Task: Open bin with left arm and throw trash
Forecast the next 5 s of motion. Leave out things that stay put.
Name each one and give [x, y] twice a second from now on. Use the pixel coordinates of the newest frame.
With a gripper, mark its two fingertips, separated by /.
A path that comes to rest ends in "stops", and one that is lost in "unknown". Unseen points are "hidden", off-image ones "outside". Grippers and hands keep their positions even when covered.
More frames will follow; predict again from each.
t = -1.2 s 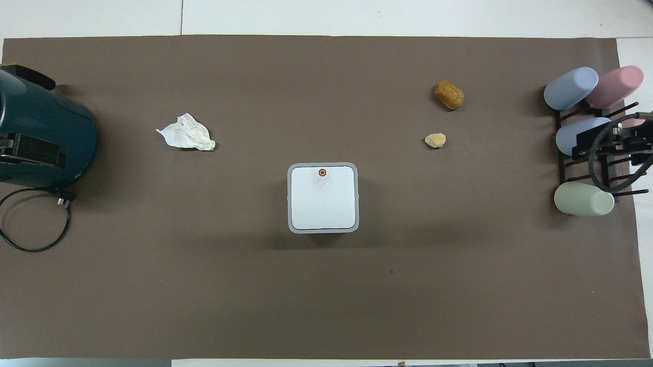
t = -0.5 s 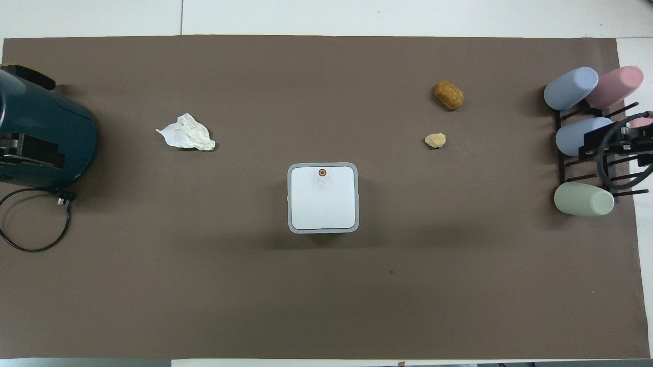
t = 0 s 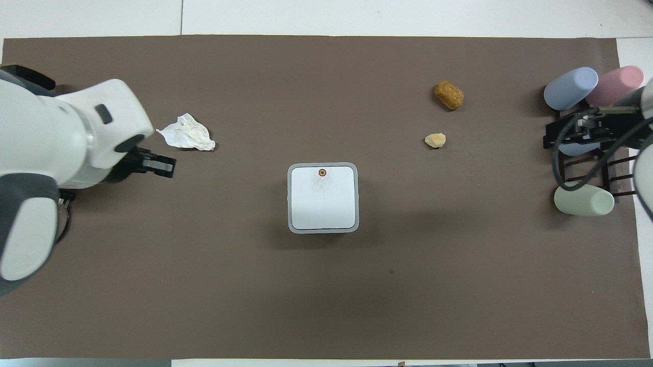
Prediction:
small beige food scrap: [436, 140] [436, 140] [436, 140] hidden hidden hidden hidden [346, 162] hidden hidden hidden
robot's left gripper: [157, 161]/[155, 161] [268, 159]/[268, 159] [317, 161]/[316, 161] [326, 174]/[326, 174] [285, 193]/[284, 192] [192, 171]/[165, 172] [116, 152]/[65, 155] [111, 132]/[59, 134] [164, 114]/[124, 115] [197, 128]/[162, 127] [192, 134]/[182, 135]
robot's right gripper: [602, 144]/[548, 143] [494, 131]/[453, 134] [463, 131]/[428, 137] [439, 131]/[407, 138] [445, 139]/[415, 145] [437, 139]/[426, 141] [426, 128]/[423, 128] [337, 163]/[334, 162] [336, 176]/[314, 171] [341, 179]/[308, 170] [341, 179]/[308, 170]

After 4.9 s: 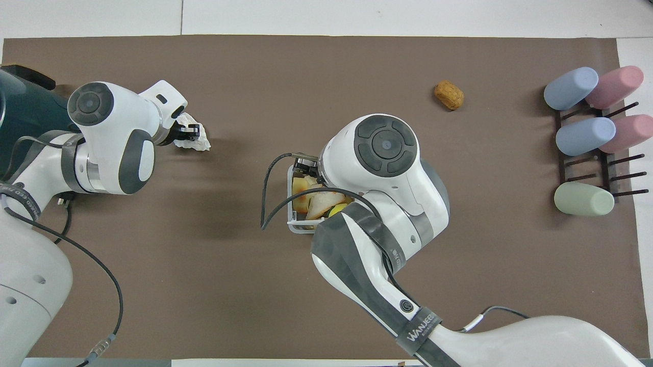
crumpled white tissue: [190, 134] [192, 130] [231, 135] [313, 175] [325, 195] [319, 191] [315, 187] [315, 187] stops
brown nugget: [448, 95] [448, 95] [448, 95] [448, 95] [448, 95] [448, 95] [443, 91] [391, 109] hidden hidden [336, 199]
robot's left gripper: [193, 134]/[179, 135] [179, 131]/[178, 131] [221, 135]/[220, 135] [305, 174]/[304, 174] [324, 190]/[307, 193] [320, 180]/[279, 189] [220, 155]/[176, 160] [129, 148]/[81, 149] [78, 149]/[26, 150] [71, 157]/[16, 157] [70, 159]/[15, 159]
robot's right gripper: [341, 179]/[308, 170] [350, 174]/[316, 166] [453, 101]/[417, 111] [462, 80]/[433, 102] [463, 83]/[435, 103] [460, 90]/[439, 105] [453, 91]/[441, 100] [405, 109]/[389, 114] [341, 164]/[323, 162] [334, 196]/[316, 192] [351, 194]/[309, 184]

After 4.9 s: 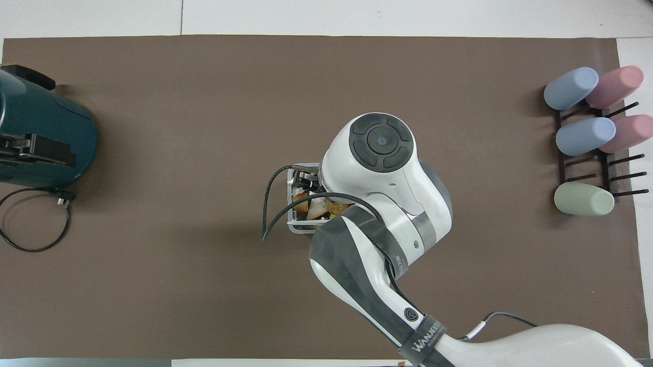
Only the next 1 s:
robot's right gripper: [346, 196]/[310, 188] [398, 154]/[356, 140] [542, 136]/[490, 129]

